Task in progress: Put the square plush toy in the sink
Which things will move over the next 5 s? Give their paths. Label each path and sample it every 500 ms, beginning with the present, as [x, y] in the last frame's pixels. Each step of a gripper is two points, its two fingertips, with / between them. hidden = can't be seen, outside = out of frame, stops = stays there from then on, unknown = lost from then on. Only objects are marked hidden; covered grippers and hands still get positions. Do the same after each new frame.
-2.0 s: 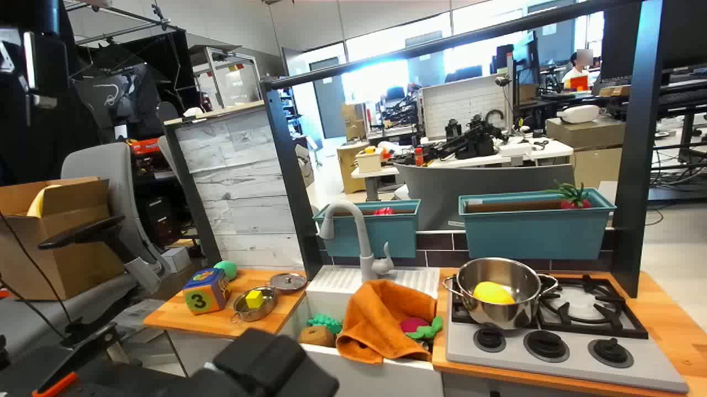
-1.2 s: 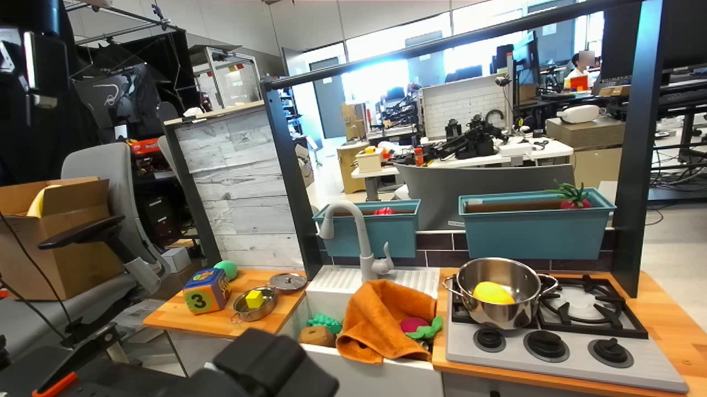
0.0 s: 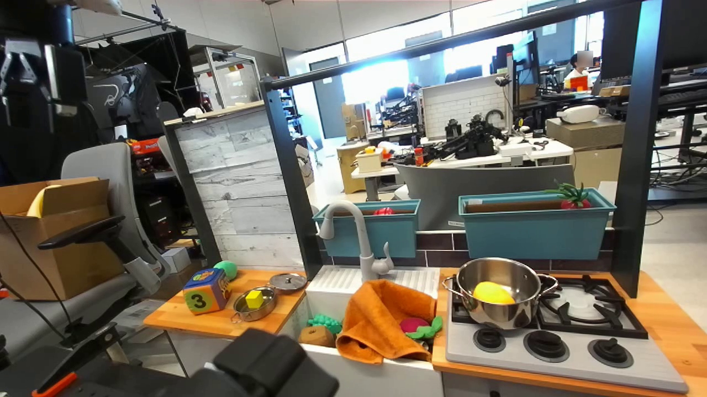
gripper: [62, 133]/[23, 127] [131, 173]/[94, 168] [173, 195]/[140, 194] [202, 223]/[173, 223] [217, 251]/[189, 253] [222, 262]/[195, 265] [211, 267]/[184, 270] [220, 277]/[193, 278] [219, 286]/[195, 286] [214, 286]/[204, 286] [216, 277]/[216, 277]

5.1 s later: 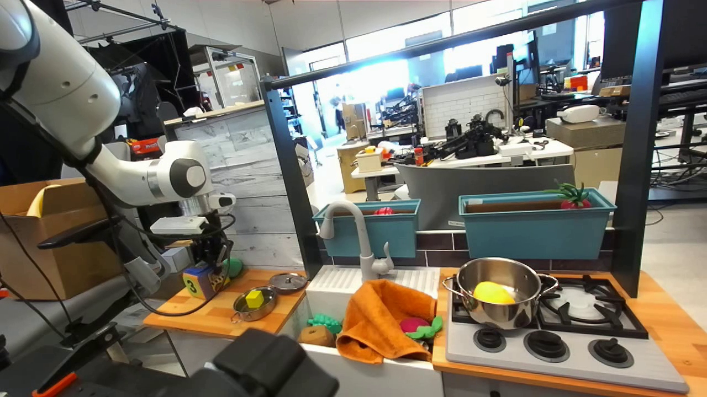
colorful plush cube: [205, 280] [206, 279] [206, 279] [206, 279] [205, 279] [205, 279] [205, 279] [204, 278] [205, 274] [208, 270] [217, 255]
gripper: [219, 273]/[219, 273] [227, 257]/[227, 257] [228, 258]/[218, 258] [227, 258]/[202, 258] [214, 265]/[183, 262] [207, 261]/[177, 258] [212, 270]/[182, 266] [210, 274]/[188, 271] [205, 272]/[197, 271] [204, 271]/[201, 271] [213, 247]/[210, 246]

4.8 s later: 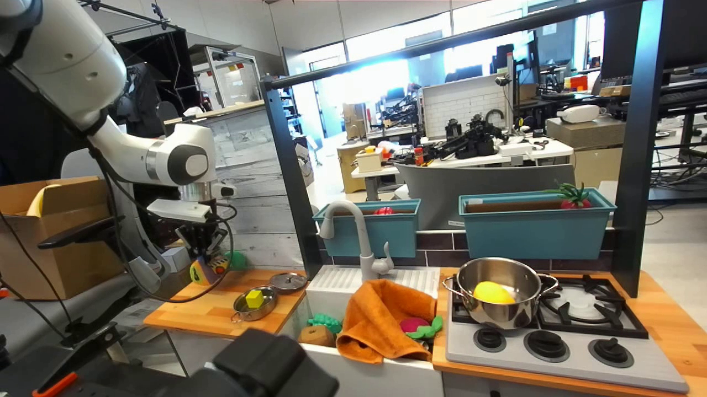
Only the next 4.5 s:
colorful plush cube: [210, 267] [227, 239] [252, 232] [289, 232] [332, 233] [347, 238] [357, 248] [319, 267] [308, 292] [312, 304]
green plush ball: [236, 262] [246, 265] [247, 272] stops
gripper: [208, 262]/[204, 261] [223, 233]/[219, 233] [245, 226]/[242, 225] [282, 226]/[280, 224] [330, 227]/[329, 225] [342, 232]/[342, 230] [356, 240]/[356, 238] [311, 261]/[311, 260] [303, 267]/[301, 261] [310, 260]/[305, 250]

